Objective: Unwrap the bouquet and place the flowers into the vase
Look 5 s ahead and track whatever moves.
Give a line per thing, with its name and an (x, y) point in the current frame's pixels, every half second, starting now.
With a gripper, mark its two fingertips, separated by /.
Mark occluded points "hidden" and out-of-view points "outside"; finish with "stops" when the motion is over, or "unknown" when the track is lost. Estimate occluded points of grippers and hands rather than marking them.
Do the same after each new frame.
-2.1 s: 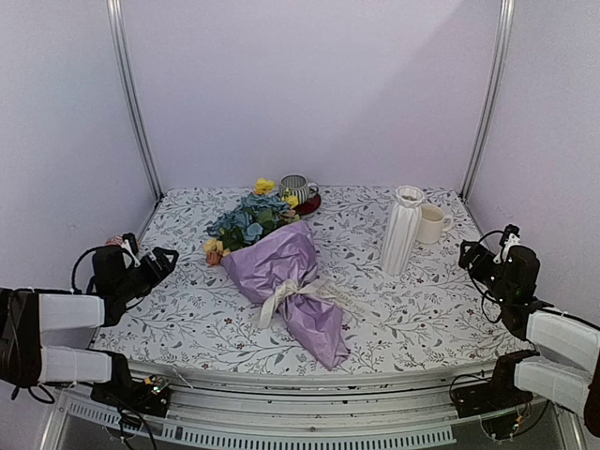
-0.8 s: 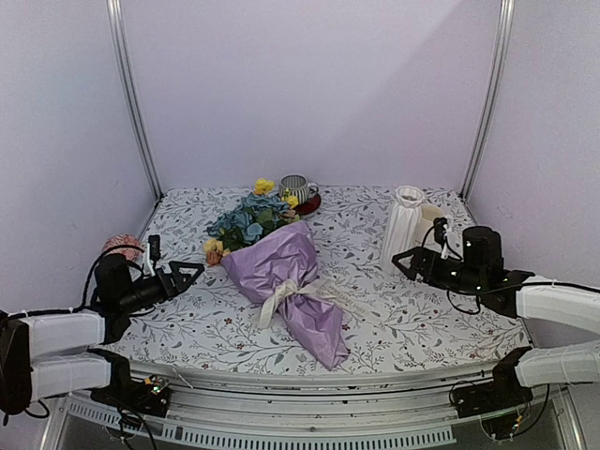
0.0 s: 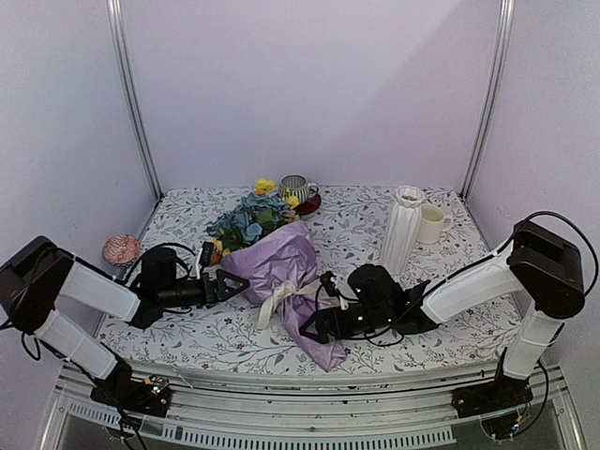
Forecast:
cream ribbon: (299, 294) (292, 289) stops
robot's left gripper: (235, 291)/(249, 284) (250, 264)/(264, 255) (230, 263)/(244, 253) (230, 278)/(248, 278) (237, 306)/(261, 314) (229, 284)/(250, 289) (222, 271)/(242, 272) (224, 279)/(246, 281) (260, 293)/(263, 294) (262, 294)/(269, 296) (272, 290)/(272, 290)
robot's right gripper: (300, 332)/(326, 327) (300, 335)/(328, 326) (339, 302)/(369, 301) (343, 303)/(371, 294) (352, 316)/(381, 305) (354, 315)/(382, 305) (355, 312)/(384, 302) (353, 310)/(381, 300) stops

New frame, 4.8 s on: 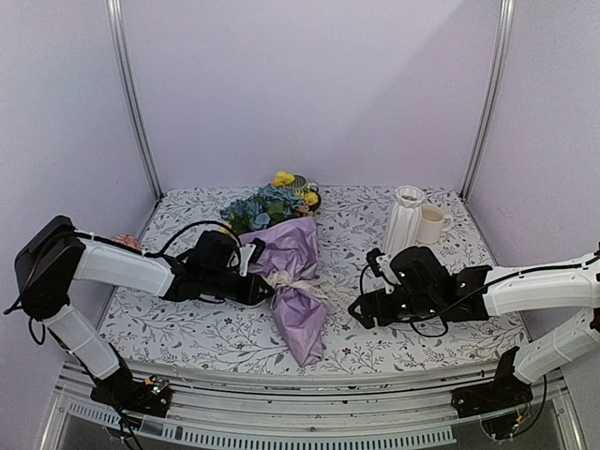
robot's left gripper: (270, 291)/(273, 292) (268, 286)/(268, 286) (265, 288)/(266, 288) (261, 295)/(261, 295) (261, 293)/(261, 293) stops
robot's right gripper: (350, 309)/(377, 300) (350, 316)/(376, 306) (349, 321)/(372, 310) (344, 306)/(353, 303) (347, 310)/(365, 302) (354, 317)/(374, 309) (356, 316)/(373, 308) (358, 312)/(376, 302) (357, 305)/(379, 292) (357, 310)/(372, 301) (364, 305)/(365, 305)

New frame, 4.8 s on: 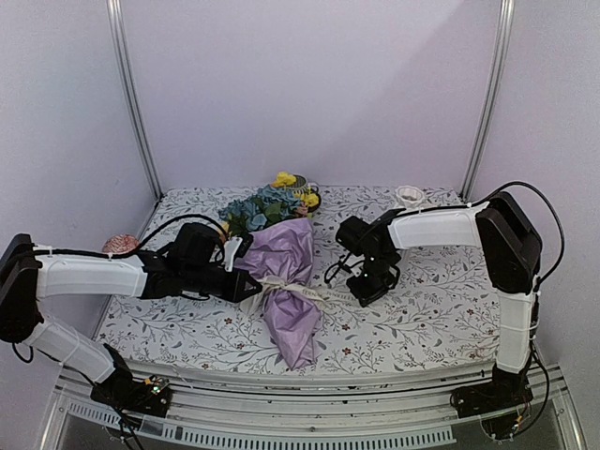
bouquet in purple wrapping: (277, 262) (277, 262) (275, 262) (280, 262) (279, 259) (281, 262) (283, 266) (285, 269) (288, 268) (290, 266) (292, 265)
cream ribbon: (288, 291) (288, 291) (293, 281) (298, 280) (296, 276) (299, 280) (303, 284) (307, 287) (317, 280) (326, 273) (335, 268)
robot's left gripper: (261, 289)/(261, 289) (260, 289)/(260, 289) (258, 285)/(258, 285) (257, 281)/(257, 281) (257, 260)/(258, 260) (249, 273)/(249, 273) (229, 253)/(229, 253) (206, 238)/(206, 238) (206, 247)/(207, 247) (210, 249)/(210, 249) (197, 241)/(197, 241)
robot's right gripper: (363, 306)/(367, 304) (362, 299)/(363, 299) (377, 253)/(377, 253) (399, 254)/(400, 254) (395, 268)/(395, 268) (394, 272)/(395, 273) (408, 271)/(408, 271) (423, 258)/(423, 258) (396, 198)/(396, 198) (373, 154)/(373, 154) (455, 159)/(456, 159)

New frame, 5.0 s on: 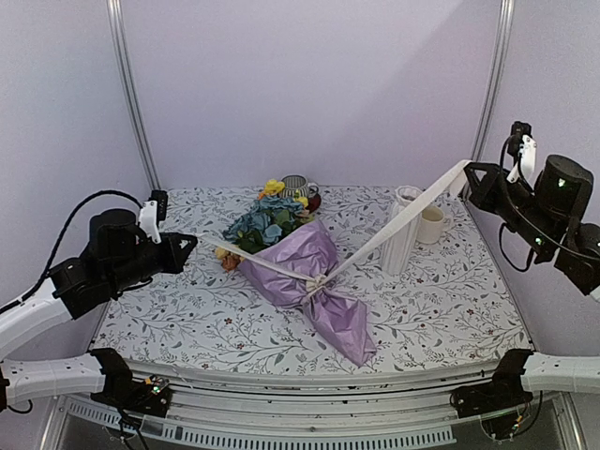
bouquet in purple wrapping: (292, 265) (291, 266) (290, 266) (286, 268) (286, 268) (286, 268) (285, 268) (282, 271) (278, 273) stops
cream ribbon: (335, 269) (317, 288) (306, 288) (309, 294) (311, 296) (311, 296) (311, 297) (307, 300) (304, 304) (305, 306) (307, 309)
robot's left gripper: (195, 239)/(195, 239) (172, 228)/(172, 228) (150, 237)/(150, 237) (121, 271)/(146, 247) (145, 257)/(162, 241) (201, 279)/(214, 272) (225, 289)/(240, 282) (222, 282)/(240, 276) (253, 275)/(261, 280) (262, 295)/(268, 299) (263, 297)/(270, 301)
robot's right gripper: (465, 166)/(465, 166) (477, 241)/(477, 242) (497, 242)/(499, 244) (466, 239)/(494, 258) (440, 238)/(461, 247) (378, 296)/(400, 294) (325, 318)/(351, 311) (294, 331)/(320, 320) (307, 305)/(317, 298) (292, 293)/(301, 287) (287, 299)/(293, 295)

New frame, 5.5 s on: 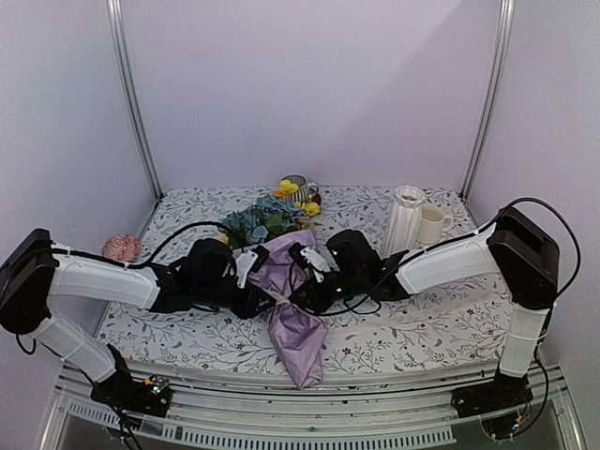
robot's left gripper: (267, 297)/(275, 303) (277, 298)/(283, 302) (271, 295)/(272, 295) (270, 299)/(270, 299) (258, 297)/(258, 297) (251, 300)/(257, 303) (256, 292)/(265, 297) (262, 301)/(263, 301) (256, 297)/(256, 297) (257, 301)/(257, 301) (259, 300)/(261, 301)
robot's right gripper: (290, 300)/(292, 299) (286, 301)/(290, 298) (287, 300)/(294, 296) (280, 306)/(288, 300) (300, 304)/(302, 303) (305, 310)/(311, 306) (276, 293)/(282, 287) (279, 307)/(283, 303) (303, 311)/(304, 310) (297, 311)/(301, 308) (273, 302)/(277, 298)

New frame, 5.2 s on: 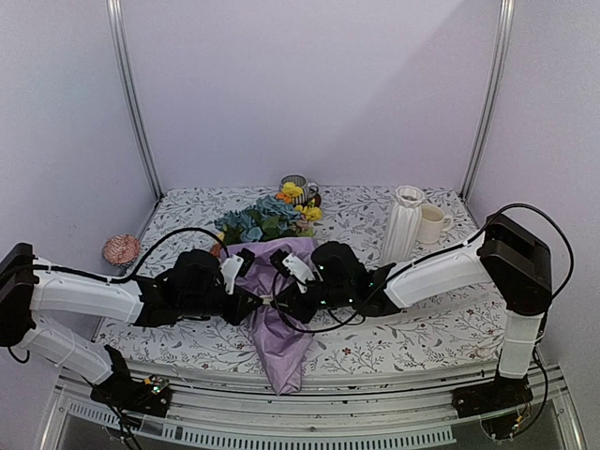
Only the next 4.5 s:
robot's left gripper: (259, 300)/(261, 301) (261, 299)/(262, 300) (258, 297)/(262, 298) (258, 297)/(263, 299) (268, 297)/(273, 301) (272, 301)/(275, 302) (269, 296)/(269, 296) (262, 294)/(262, 294) stops
robot's right gripper: (272, 305)/(277, 300) (268, 304)/(273, 298) (284, 304)/(284, 304) (293, 303)/(294, 302) (290, 304)/(294, 301) (287, 308)/(289, 307) (292, 306)/(293, 305) (311, 305)/(312, 303) (294, 306)/(302, 297) (273, 302)/(280, 293)

